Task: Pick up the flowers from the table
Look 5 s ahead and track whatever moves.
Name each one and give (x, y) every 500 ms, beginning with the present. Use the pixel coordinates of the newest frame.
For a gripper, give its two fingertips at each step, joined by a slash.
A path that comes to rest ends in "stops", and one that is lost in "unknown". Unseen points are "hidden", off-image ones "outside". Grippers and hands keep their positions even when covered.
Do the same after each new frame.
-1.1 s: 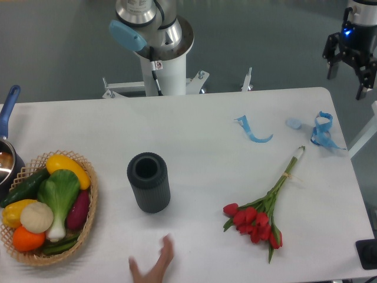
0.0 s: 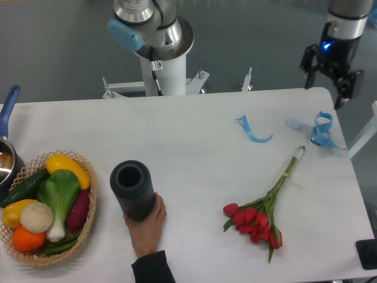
red tulip bouquet: (263, 210) (263, 210) (263, 210) (263, 210) (263, 210) (263, 210) (260, 209) (261, 206) (257, 196) (249, 182) (242, 170)
gripper: (337, 107)/(309, 89) (298, 139)/(270, 121) (297, 166)/(269, 149) (290, 185)/(263, 167) (287, 191)/(261, 173) (284, 194)/(258, 176) (278, 192)/(265, 184) (275, 188)/(272, 186) (275, 177)/(273, 177) (240, 171)/(238, 170) (247, 156)/(245, 155)

